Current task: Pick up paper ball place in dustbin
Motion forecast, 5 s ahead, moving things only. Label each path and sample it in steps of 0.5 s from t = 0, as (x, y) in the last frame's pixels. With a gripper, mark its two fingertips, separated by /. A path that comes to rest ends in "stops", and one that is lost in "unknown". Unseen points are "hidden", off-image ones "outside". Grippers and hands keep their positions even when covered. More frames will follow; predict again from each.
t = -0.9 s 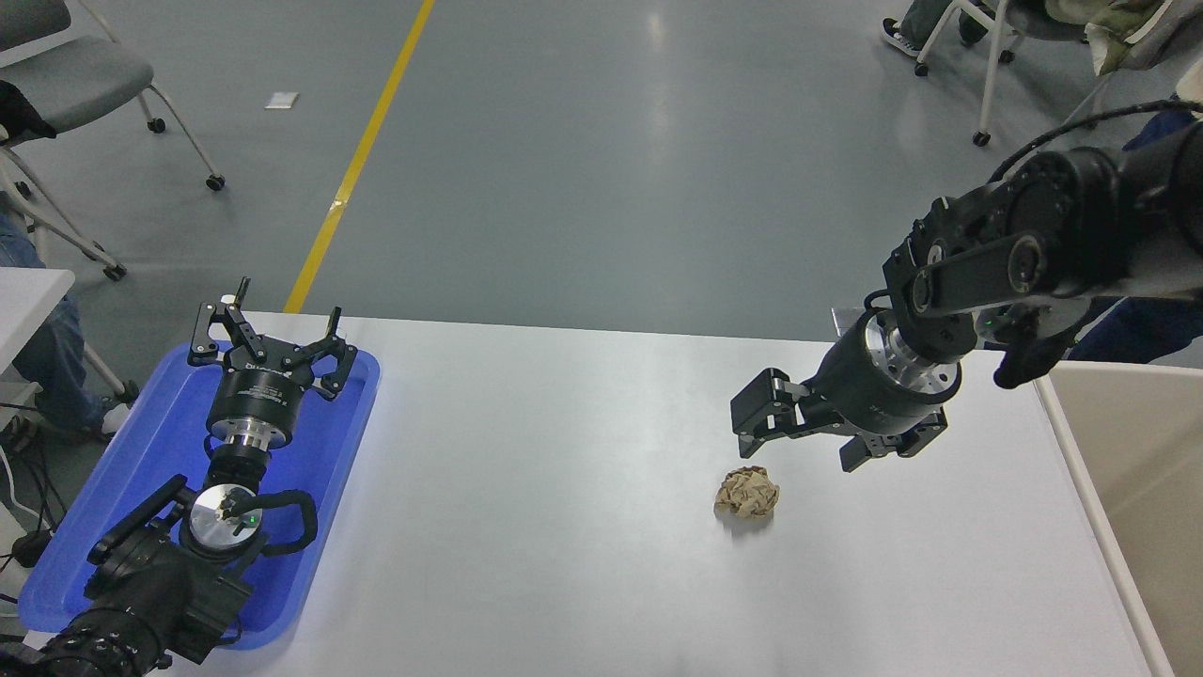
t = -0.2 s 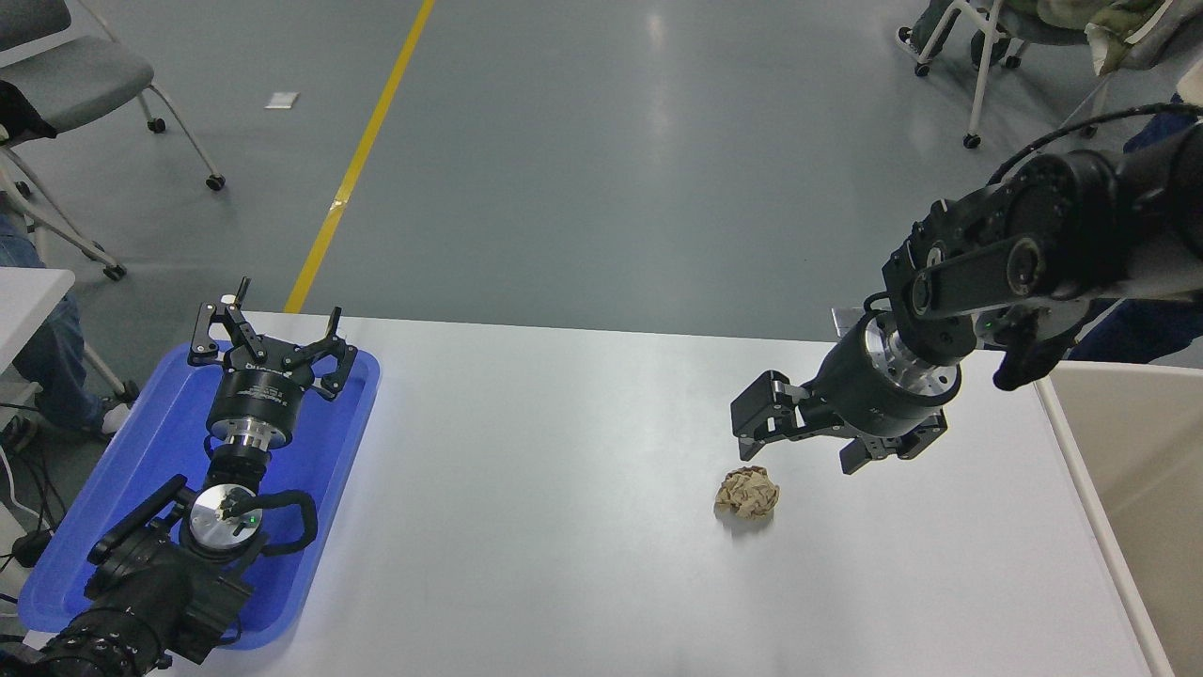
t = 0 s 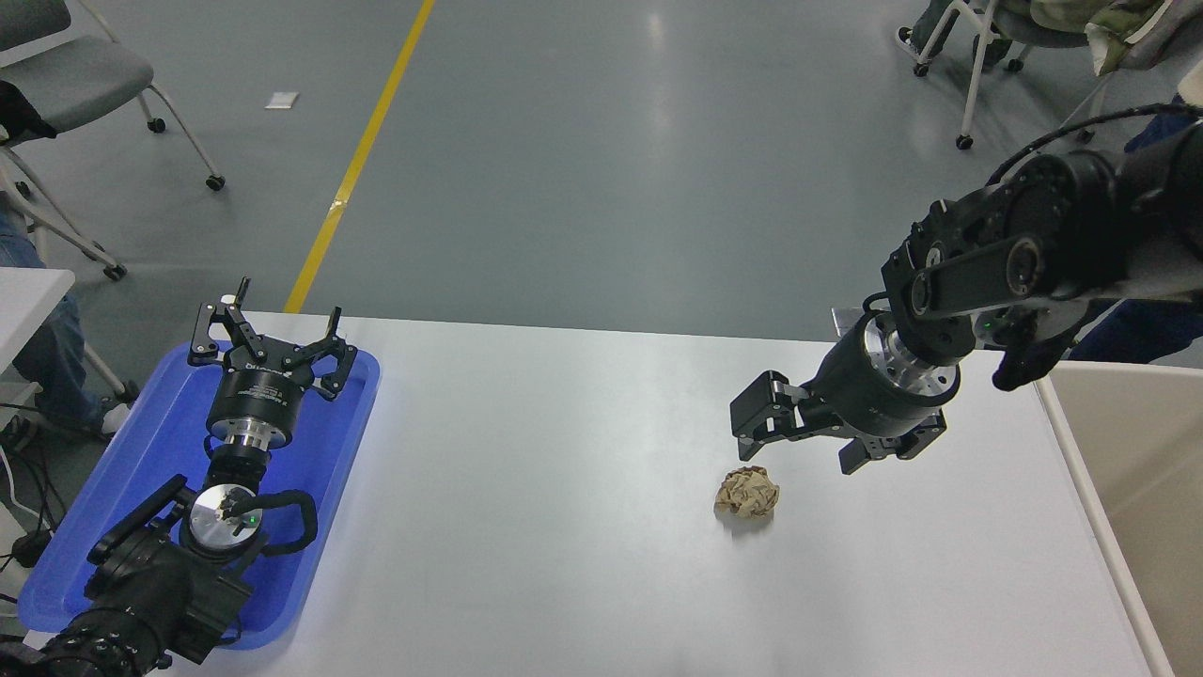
crumpled brown paper ball: (746, 493) (746, 493) (746, 493) (746, 493) (746, 493) (746, 493) (746, 493) (744, 495) (726, 495) (708, 468) (743, 391)
right gripper: (746, 453)/(846, 468) (741, 451)/(840, 466) (706, 403)/(794, 420) (718, 415)/(799, 427) (723, 443)/(795, 452) (716, 472)/(778, 481) (714, 478)/(767, 487) (716, 494)/(747, 489) (725, 487)/(734, 480) (706, 450)/(721, 456) (741, 362)/(762, 375)

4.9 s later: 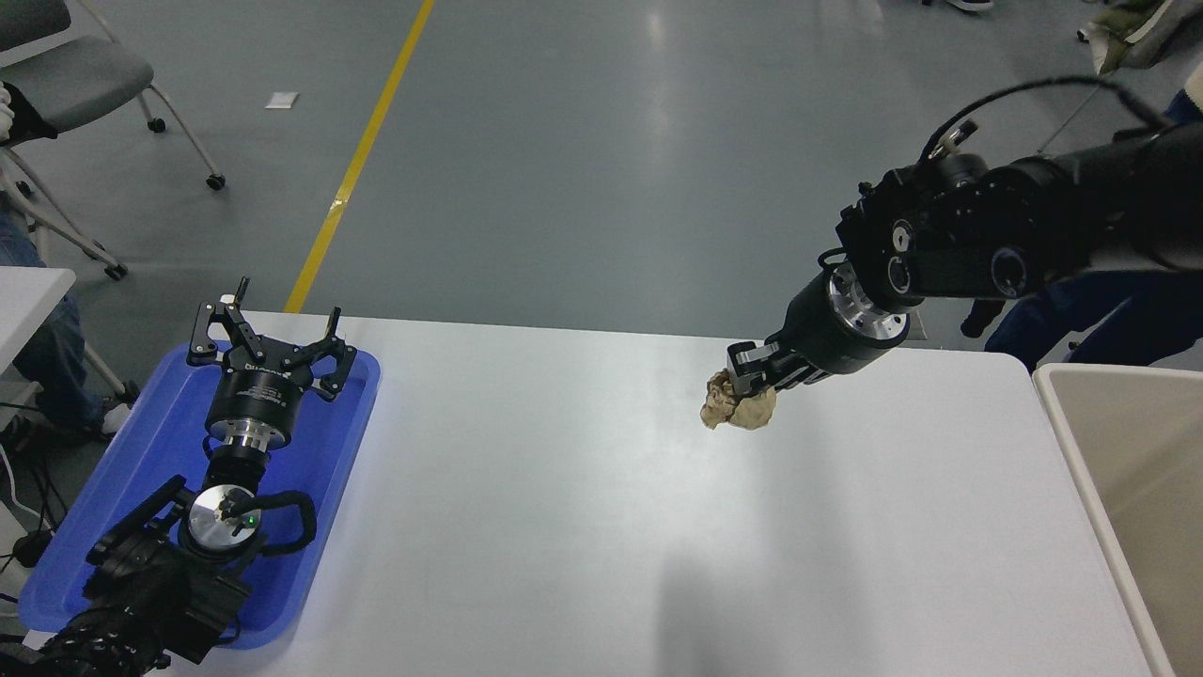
crumpled brown paper ball: (737, 401) (776, 337) (826, 333) (1027, 347) hidden hidden hidden hidden hidden (1160, 504) hidden
right gripper: (735, 372)/(756, 385) (774, 307)/(796, 319) (824, 303)/(847, 312) (1031, 317)/(1058, 326) outside outside outside outside outside (1146, 503)/(1157, 498) (1132, 455)/(1188, 497)

